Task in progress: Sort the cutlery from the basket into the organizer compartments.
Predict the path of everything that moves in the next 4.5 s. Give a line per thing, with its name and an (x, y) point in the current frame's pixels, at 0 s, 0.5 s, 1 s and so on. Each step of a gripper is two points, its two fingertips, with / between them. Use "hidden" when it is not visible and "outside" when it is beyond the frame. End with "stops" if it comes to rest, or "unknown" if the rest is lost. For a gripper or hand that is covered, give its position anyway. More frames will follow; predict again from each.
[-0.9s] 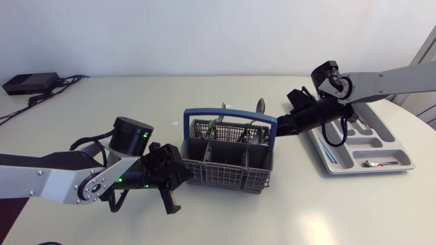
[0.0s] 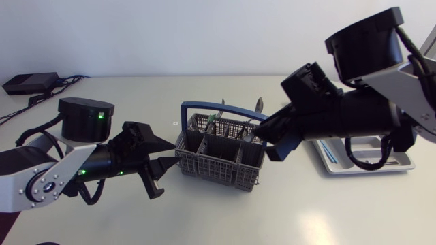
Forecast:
robot's left gripper: (176, 152)/(181, 164) (170, 151)/(176, 164) (170, 150)/(177, 162) (170, 149)/(176, 161) (170, 149)/(176, 161) (170, 148)/(177, 162) stops
robot's right gripper: (252, 135)/(260, 128) (207, 144)/(215, 134) (188, 146)/(197, 137) (187, 136)/(196, 128) (190, 130)/(191, 129) (187, 123)/(188, 122) (192, 137)/(202, 127) (190, 135)/(201, 125) (190, 125)/(194, 122) (189, 123)/(189, 123)

